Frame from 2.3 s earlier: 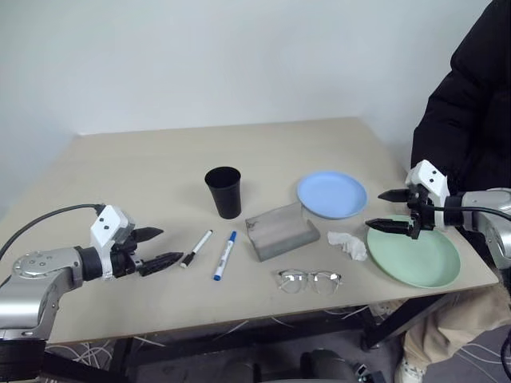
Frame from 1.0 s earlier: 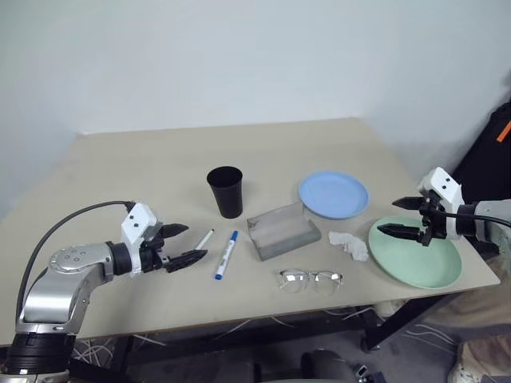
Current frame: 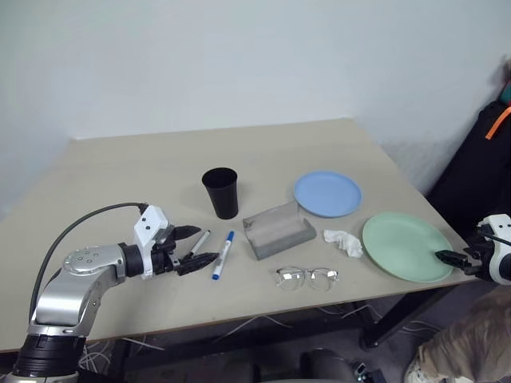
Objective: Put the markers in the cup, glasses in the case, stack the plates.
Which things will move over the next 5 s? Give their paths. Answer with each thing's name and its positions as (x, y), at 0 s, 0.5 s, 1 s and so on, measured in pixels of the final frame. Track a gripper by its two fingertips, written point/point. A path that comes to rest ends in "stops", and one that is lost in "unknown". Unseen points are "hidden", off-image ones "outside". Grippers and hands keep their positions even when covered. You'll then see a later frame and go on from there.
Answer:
green plate: (407, 247) (407, 245) (396, 224) (376, 190) (352, 186) (340, 187) (332, 188) stops
right gripper: (438, 257)/(435, 253) (438, 247)/(435, 244) (430, 222)/(427, 219) (410, 190)/(408, 187) (385, 182)/(385, 176) (372, 180)/(371, 174) (363, 181)/(362, 173) (361, 168)/(358, 162) (358, 184)/(348, 189) (352, 218)/(338, 233) (346, 234)/(336, 248)

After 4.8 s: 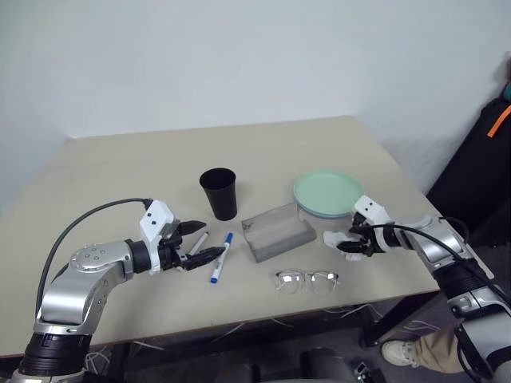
crumpled white tissue: (345, 244) (343, 243) (335, 205) (328, 177) (332, 181) (336, 189) stops
left gripper: (207, 223)/(226, 248) (207, 224)/(226, 249) (207, 224)/(226, 249) (208, 221)/(227, 245) (214, 220)/(232, 246) (226, 219)/(242, 248) (267, 215)/(273, 252) (303, 232)/(300, 271) (309, 247)/(307, 281) (310, 261)/(311, 287) (312, 270)/(313, 277)
right gripper: (348, 231)/(336, 247) (343, 239)/(335, 250) (341, 201)/(334, 209) (331, 168)/(327, 184) (337, 160)/(326, 183) (351, 151)/(327, 170) (371, 164)/(359, 189) (367, 167)/(356, 193) (368, 172)/(356, 197) stops

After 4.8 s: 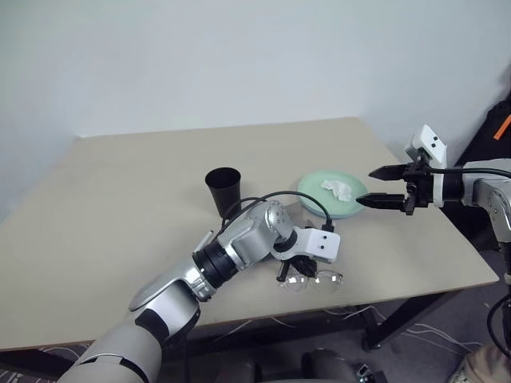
clear-framed glasses: (311, 280) (311, 280) (314, 272) (314, 234) (289, 225) (284, 232) (284, 236) (283, 236) (283, 236) (283, 236) hidden
left gripper: (312, 270)/(314, 277) (311, 271)/(313, 277) (313, 261)/(313, 267) (313, 226)/(314, 231) (289, 216)/(290, 222) (284, 223)/(284, 229) (282, 215)/(289, 232) (277, 208)/(286, 225) (272, 202)/(280, 215) (269, 204)/(278, 217) (255, 209)/(268, 225)
right gripper: (368, 175)/(355, 199) (368, 174)/(355, 199) (368, 173)/(355, 198) (367, 172)/(354, 197) (363, 171)/(350, 196) (362, 171)/(350, 196) (360, 171)/(348, 197) (359, 172)/(347, 197) (357, 172)/(346, 198) (356, 172)/(344, 198) (352, 173)/(341, 198)

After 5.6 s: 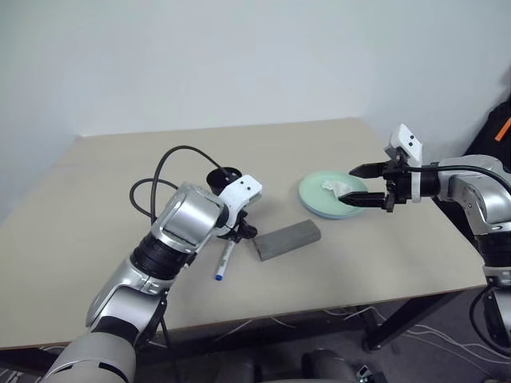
blue-capped marker: (224, 257) (224, 257) (224, 257) (226, 256) (229, 257) (232, 210) (236, 152) (232, 144) (234, 180) (230, 190) (225, 194)
left gripper: (240, 214)/(256, 234) (221, 232)/(250, 242) (219, 248)/(248, 253) (221, 251)/(249, 255) (232, 248)/(238, 251) (233, 202)/(240, 205) (235, 144)/(243, 146) (226, 126)/(239, 130) (222, 138)/(245, 145) (209, 127)/(236, 142) (189, 188)/(213, 205)

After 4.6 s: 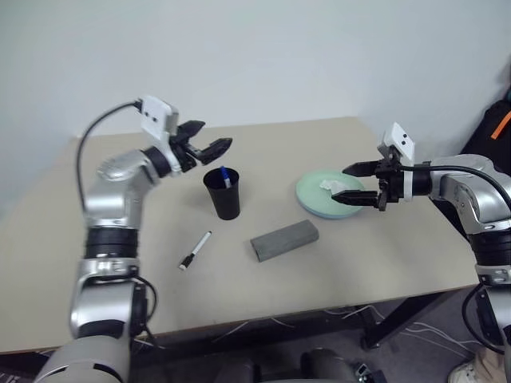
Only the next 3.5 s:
black-capped marker: (196, 249) (196, 249) (196, 249) (197, 248) (220, 238) (235, 186) (236, 141) hidden
left gripper: (205, 122)/(232, 139) (184, 205)/(208, 221) (189, 231)/(212, 247) (198, 236)/(210, 243) (224, 228)/(230, 232) (236, 175)/(243, 178) (230, 134)/(242, 138) (221, 147)/(245, 157)

